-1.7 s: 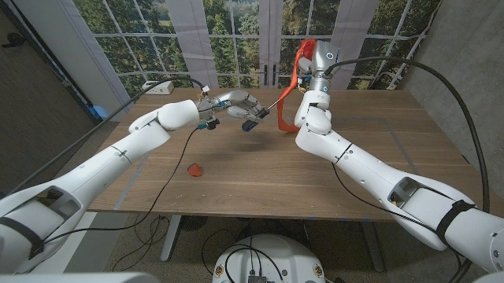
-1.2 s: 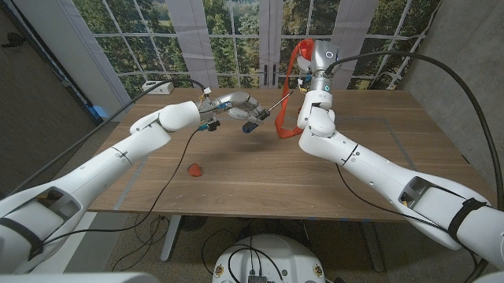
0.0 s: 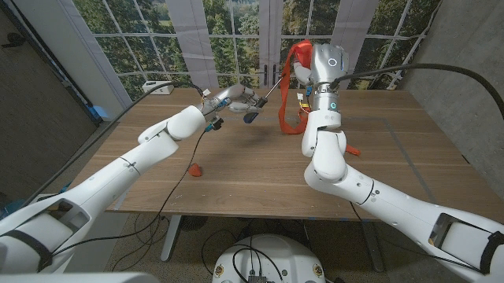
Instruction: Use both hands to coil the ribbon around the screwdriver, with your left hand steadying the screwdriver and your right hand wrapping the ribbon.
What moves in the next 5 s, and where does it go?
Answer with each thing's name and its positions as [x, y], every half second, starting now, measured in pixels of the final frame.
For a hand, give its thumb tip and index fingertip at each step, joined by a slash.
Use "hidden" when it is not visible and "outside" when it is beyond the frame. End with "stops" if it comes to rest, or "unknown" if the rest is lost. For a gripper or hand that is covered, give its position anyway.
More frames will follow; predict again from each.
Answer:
blue-handled screwdriver: [259, 106] [266, 106] [272, 105] [276, 101] [278, 96] [281, 98] [283, 103] [283, 110] [283, 118] [282, 126] [279, 132]
red ribbon with spool: [304, 94] [306, 97] [307, 99] [309, 107] [313, 114] [316, 117] [317, 117] [317, 114] [315, 113] [310, 112] [306, 110]
left robot hand: [257, 109]/[265, 101] [264, 109]/[272, 101] [271, 108]/[278, 100] [275, 105]/[283, 96] [277, 101]/[285, 92] [280, 103]/[289, 94] [283, 108]/[292, 99] [283, 115]/[293, 106] [283, 123]/[293, 114] [280, 131]/[290, 122] [276, 138]/[286, 128]
right robot hand: [296, 64]/[306, 49] [302, 74]/[311, 56] [304, 82]/[314, 64] [310, 98]/[320, 84] [321, 118]/[331, 106] [324, 125]/[333, 114] [320, 119]/[329, 108] [315, 111]/[325, 98] [315, 100]/[320, 86] [311, 91]/[313, 77] [304, 83]/[304, 67]

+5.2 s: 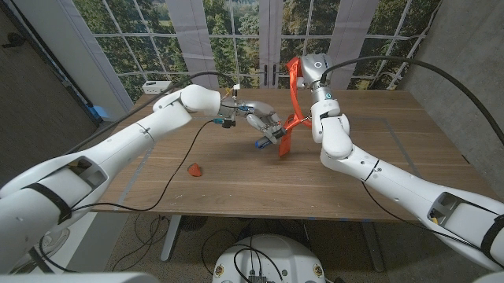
blue-handled screwdriver: [277, 135] [275, 131] [273, 127] [274, 119] [278, 113] [283, 110] [287, 107] [289, 104] [292, 104] [295, 107] [295, 113]
red ribbon with spool: [303, 108] [301, 106] [300, 103] [303, 101] [307, 108] [306, 120] [311, 128] [316, 132] [321, 132] [323, 127] [321, 124]
left robot hand: [274, 141]/[284, 131] [273, 136]/[282, 127] [271, 131]/[280, 123] [274, 124]/[282, 114] [278, 119]/[285, 108] [284, 115]/[289, 106] [288, 111]/[294, 101] [290, 109]/[297, 99] [292, 110]/[300, 100] [294, 113]/[303, 103] [292, 120]/[302, 109]
right robot hand: [300, 80]/[300, 63] [297, 77]/[300, 58] [295, 74]/[299, 54] [299, 78]/[308, 59] [305, 98]/[317, 82] [300, 125]/[313, 115] [307, 146]/[319, 136] [319, 161]/[328, 151] [330, 163]/[338, 151] [332, 149]/[341, 138] [328, 132]/[337, 120]

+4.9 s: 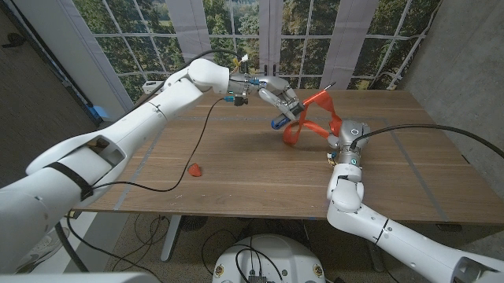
blue-handled screwdriver: [296, 111] [293, 120] [291, 123] [289, 127] [285, 132] [274, 139] [273, 137] [274, 130] [276, 122] [277, 116] [278, 112]
red ribbon with spool: [322, 124] [320, 123] [314, 118] [311, 116] [306, 113] [295, 108] [293, 106] [292, 104] [293, 103] [299, 105] [310, 111]
left robot hand: [294, 118]/[303, 107] [289, 127]/[300, 116] [287, 130]/[298, 120] [284, 134]/[295, 124] [281, 140]/[291, 129] [270, 150]/[278, 138] [271, 148]/[278, 136] [274, 138]/[280, 127] [278, 128]/[282, 116] [281, 120]/[282, 108] [282, 115]/[282, 103]
right robot hand: [330, 137]/[339, 125] [322, 118]/[331, 106] [310, 101]/[316, 86] [302, 92]/[306, 77] [294, 83]/[296, 67] [284, 72]/[282, 56] [286, 66]/[283, 49] [283, 70]/[280, 50] [282, 75]/[283, 55] [293, 85]/[301, 68] [318, 101]/[330, 88]

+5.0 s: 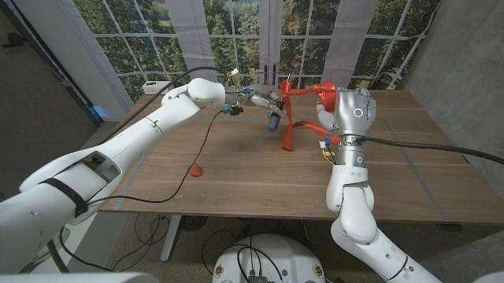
blue-handled screwdriver: [278, 112] [275, 111] [272, 111] [269, 110] [265, 116] [260, 122] [255, 128] [252, 131] [250, 135] [252, 145] [252, 155]
red ribbon with spool: [310, 111] [313, 115] [315, 119] [317, 123] [314, 126] [311, 130] [307, 134] [305, 138] [302, 142] [302, 144] [302, 146]
left robot hand: [282, 115]/[282, 103] [279, 115]/[280, 104] [275, 116]/[278, 105] [272, 116]/[276, 105] [266, 123]/[271, 112] [261, 129]/[266, 118] [256, 136]/[261, 124] [252, 139]/[258, 128] [248, 141]/[255, 131] [245, 145]/[253, 134] [245, 145]/[253, 132]
right robot hand: [318, 101]/[330, 88] [325, 114]/[335, 101] [331, 127]/[341, 114] [338, 140]/[346, 127] [332, 143]/[340, 131] [326, 146]/[333, 135] [320, 149]/[326, 138] [318, 151]/[324, 141] [316, 153]/[322, 143] [314, 155]/[321, 143] [313, 158]/[320, 143]

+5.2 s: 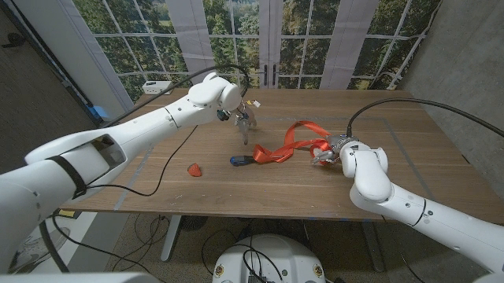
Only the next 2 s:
left robot hand: [246, 143]/[255, 127] [255, 130]/[264, 105] [264, 112]/[261, 86] [258, 90]/[252, 69] [237, 75]/[235, 64]
right robot hand: [312, 161]/[319, 142] [298, 150]/[320, 130] [299, 129]/[313, 117] [308, 112]/[317, 102] [323, 106]/[320, 94]

